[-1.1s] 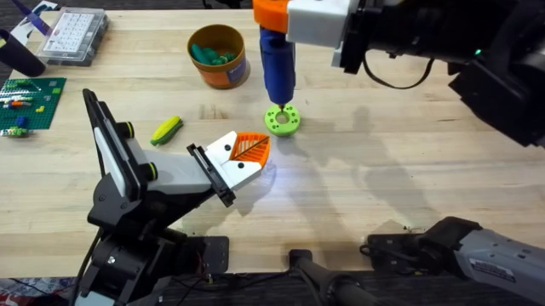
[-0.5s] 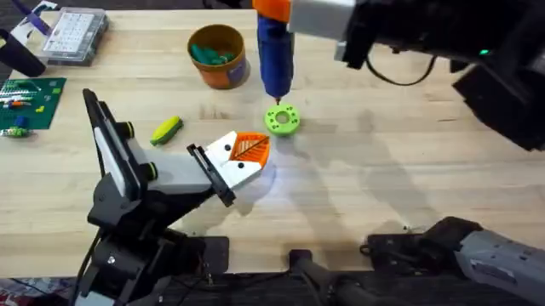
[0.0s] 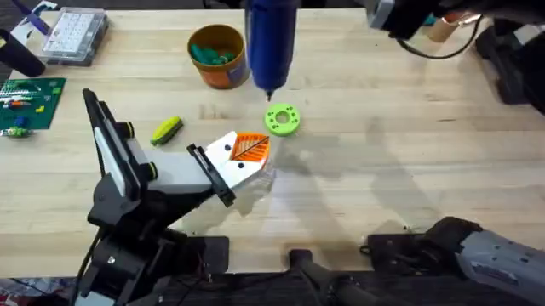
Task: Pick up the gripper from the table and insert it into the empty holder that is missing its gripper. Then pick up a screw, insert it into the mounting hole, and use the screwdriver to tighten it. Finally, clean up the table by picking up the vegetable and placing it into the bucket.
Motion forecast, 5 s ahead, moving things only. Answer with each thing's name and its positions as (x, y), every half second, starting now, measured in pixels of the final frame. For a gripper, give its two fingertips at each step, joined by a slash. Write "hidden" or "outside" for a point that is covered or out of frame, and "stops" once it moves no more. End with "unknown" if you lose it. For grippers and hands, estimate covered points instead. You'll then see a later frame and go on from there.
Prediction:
blue electric screwdriver: (272, 4) (243, 24) (214, 44) (205, 49) (188, 68) (182, 70) (182, 70) (184, 70) (185, 70) (193, 64) (231, 33)
right gripper: outside outside (175, 19)/(181, 2) (169, 30)/(176, 10) (164, 69)/(172, 42) (161, 75)/(168, 48) (161, 76)/(168, 49) (162, 76)/(169, 49) (163, 76)/(170, 50) (171, 68)/(178, 45) (206, 31)/(213, 20)

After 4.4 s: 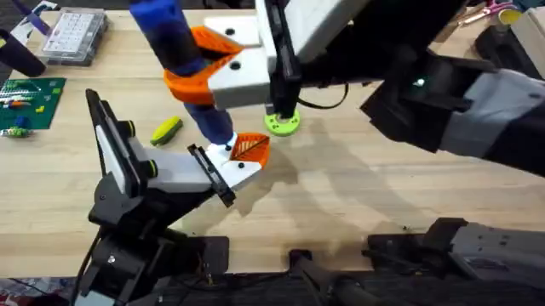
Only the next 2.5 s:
blue electric screwdriver: (186, 71) (223, 40) (261, 9) (298, 24) hidden hidden
right gripper: (164, 76)/(171, 50) (199, 39)/(206, 25) (233, 2)/(241, 0) (282, 32)/(287, 18) (300, 58)/(302, 37) (301, 58)/(303, 31)

